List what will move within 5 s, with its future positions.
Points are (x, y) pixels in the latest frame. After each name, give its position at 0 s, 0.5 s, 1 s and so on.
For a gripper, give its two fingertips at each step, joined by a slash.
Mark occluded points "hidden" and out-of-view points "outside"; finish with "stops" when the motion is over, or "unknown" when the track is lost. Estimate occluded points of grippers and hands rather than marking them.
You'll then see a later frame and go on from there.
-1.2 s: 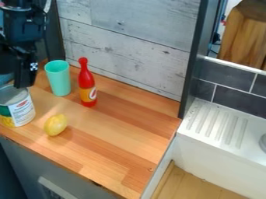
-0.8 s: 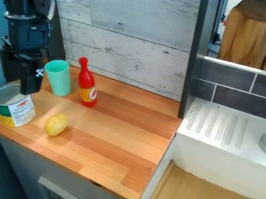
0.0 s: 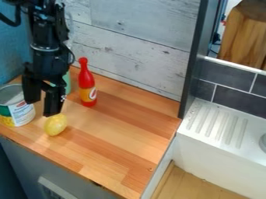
yellow toy potato: (56, 125) (57, 127) (58, 129) (55, 116) (38, 79) (18, 47) (4, 56) (5, 73) (11, 84) stops
black robot gripper: (32, 102)/(52, 115) (43, 115)/(62, 128) (47, 126)/(65, 138) (45, 117)/(62, 128) (28, 81)/(47, 90) (9, 50)/(27, 57) (0, 59)/(13, 66) (1, 75)/(15, 81) (1, 84)/(21, 90) (1, 82)/(24, 88) (0, 72)/(23, 75)

